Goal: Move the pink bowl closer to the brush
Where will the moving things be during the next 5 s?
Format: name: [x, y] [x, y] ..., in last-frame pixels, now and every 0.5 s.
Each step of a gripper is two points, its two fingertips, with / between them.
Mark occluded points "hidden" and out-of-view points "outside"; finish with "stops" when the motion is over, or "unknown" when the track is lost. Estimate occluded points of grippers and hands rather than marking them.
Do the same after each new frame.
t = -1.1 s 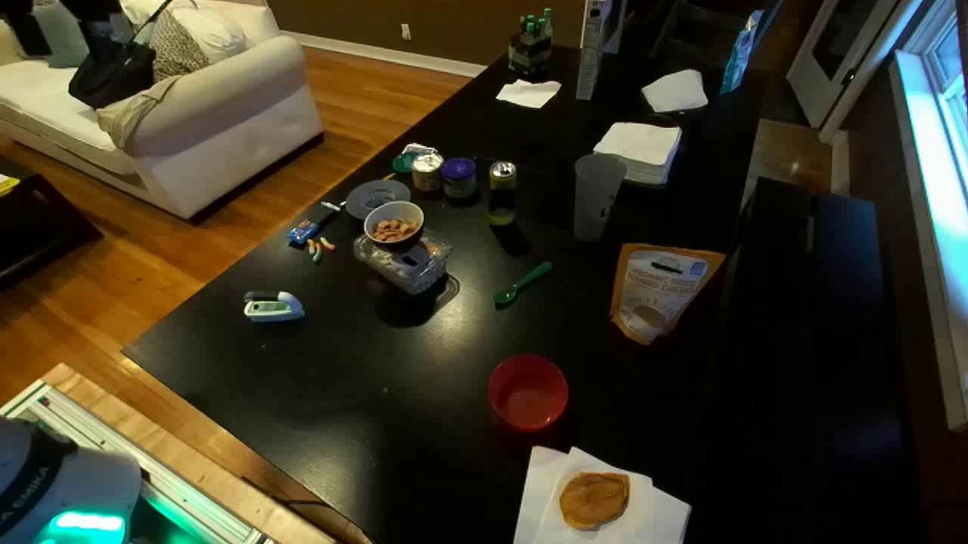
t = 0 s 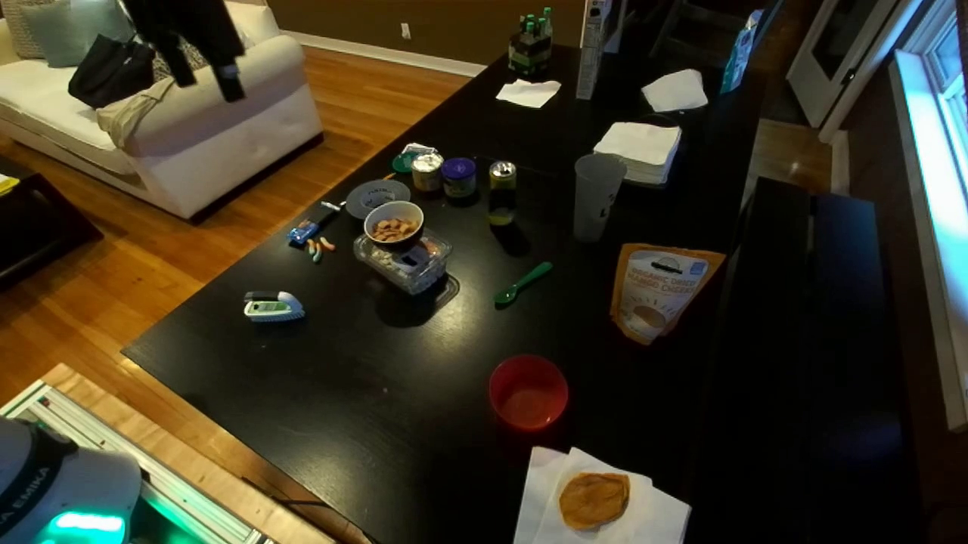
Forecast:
pink plastic bowl: [528, 394] [528, 394] [528, 394] [528, 394] [528, 394] [528, 394] [528, 394] [528, 394] [528, 395] [512, 408] [460, 402]
gripper: [238, 100]/[195, 87] [377, 199]/[342, 173] [438, 278]/[410, 242] [444, 291]/[418, 254] [455, 289]/[434, 249] [499, 309]/[481, 269] [526, 346]/[507, 305] [530, 364]/[514, 326] [526, 370]/[520, 353] [509, 376]/[508, 375] [462, 376]/[462, 374]

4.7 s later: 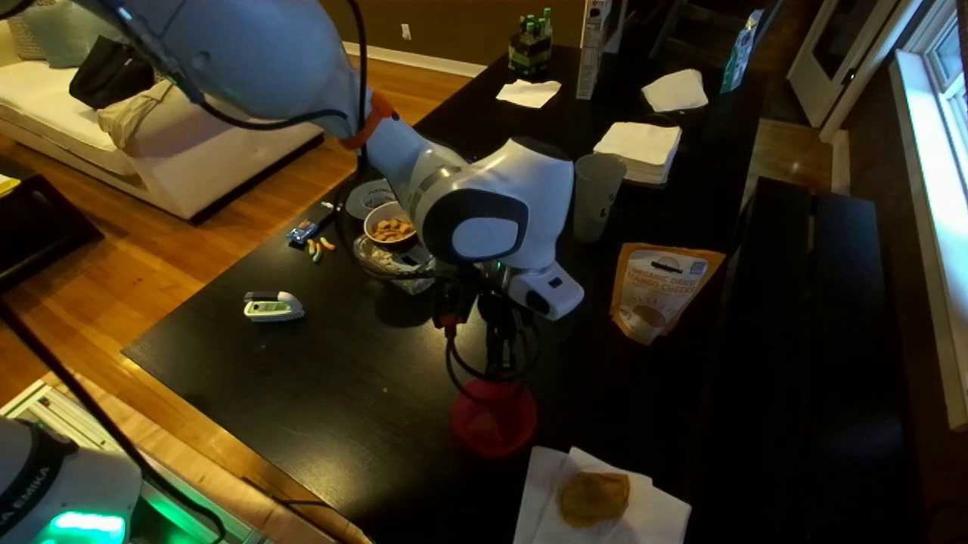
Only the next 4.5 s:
pink plastic bowl: [495, 417] [429, 389] [391, 365] [359, 354] [338, 363] [318, 354] [331, 329] [353, 317] stops
gripper: [492, 381]/[492, 379] [437, 356]/[437, 355] [380, 321]/[381, 320] [376, 319]/[376, 318] [350, 338]/[351, 337] [327, 323]/[328, 321] [333, 296]/[333, 295] [341, 290]/[340, 290] [347, 294]/[346, 293] [351, 296]/[340, 284]

